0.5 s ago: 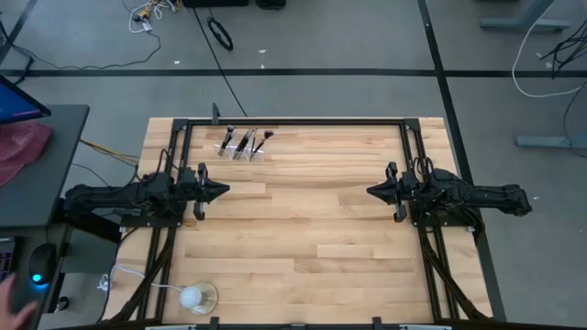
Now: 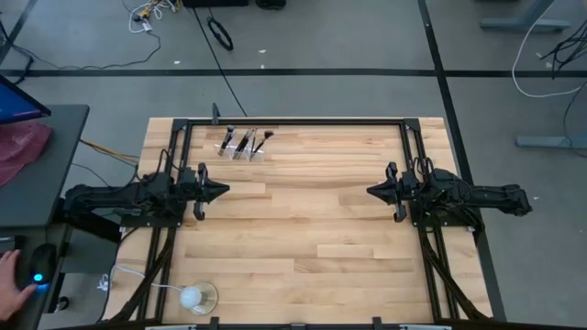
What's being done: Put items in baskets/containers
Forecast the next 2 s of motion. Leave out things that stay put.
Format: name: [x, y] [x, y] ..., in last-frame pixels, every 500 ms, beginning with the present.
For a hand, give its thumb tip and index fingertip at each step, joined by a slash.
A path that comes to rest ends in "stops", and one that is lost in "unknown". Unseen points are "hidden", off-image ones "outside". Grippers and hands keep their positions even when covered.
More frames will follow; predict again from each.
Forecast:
human hand: [36, 286]/[18, 250] [34, 295]/[24, 264] [47, 277]/[35, 247] stops

